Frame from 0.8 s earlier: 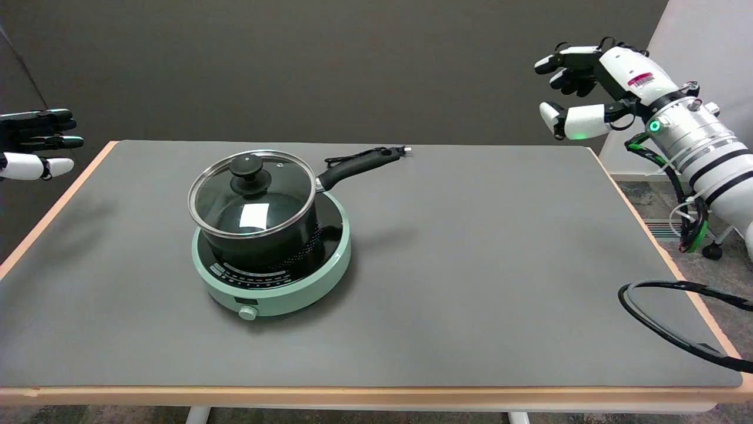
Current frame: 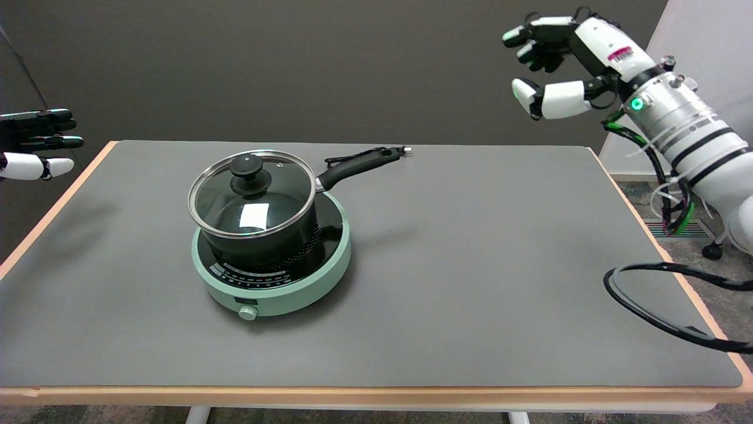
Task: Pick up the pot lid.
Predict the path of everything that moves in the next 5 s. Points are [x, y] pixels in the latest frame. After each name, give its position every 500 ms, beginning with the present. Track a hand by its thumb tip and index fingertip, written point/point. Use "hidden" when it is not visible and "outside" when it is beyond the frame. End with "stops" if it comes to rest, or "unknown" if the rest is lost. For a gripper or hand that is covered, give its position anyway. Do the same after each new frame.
right robot hand: [514, 81]/[504, 41] [438, 62]/[422, 1] [327, 77]/[300, 16] [242, 127]/[196, 69] [212, 174]/[153, 125] [216, 188]/[165, 149] [226, 193]/[184, 163] [242, 187]/[207, 161] [252, 186]/[216, 161] [252, 186]/[221, 165] [249, 188]/[223, 169]

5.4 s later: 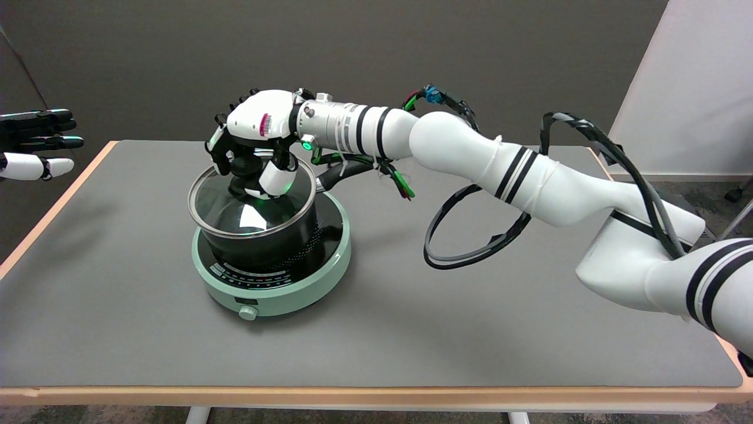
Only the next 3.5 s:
glass pot lid with black knob: [252, 192] [254, 192] [260, 186] [262, 184] [247, 169] [279, 134] [324, 96] [368, 58]
right robot hand: [246, 190]/[224, 172] [245, 187]/[228, 172] [249, 186]/[232, 168] [252, 186]/[233, 168] [247, 172]/[224, 151] [281, 138]/[259, 114] [324, 100]/[307, 75] [367, 62]/[354, 35]

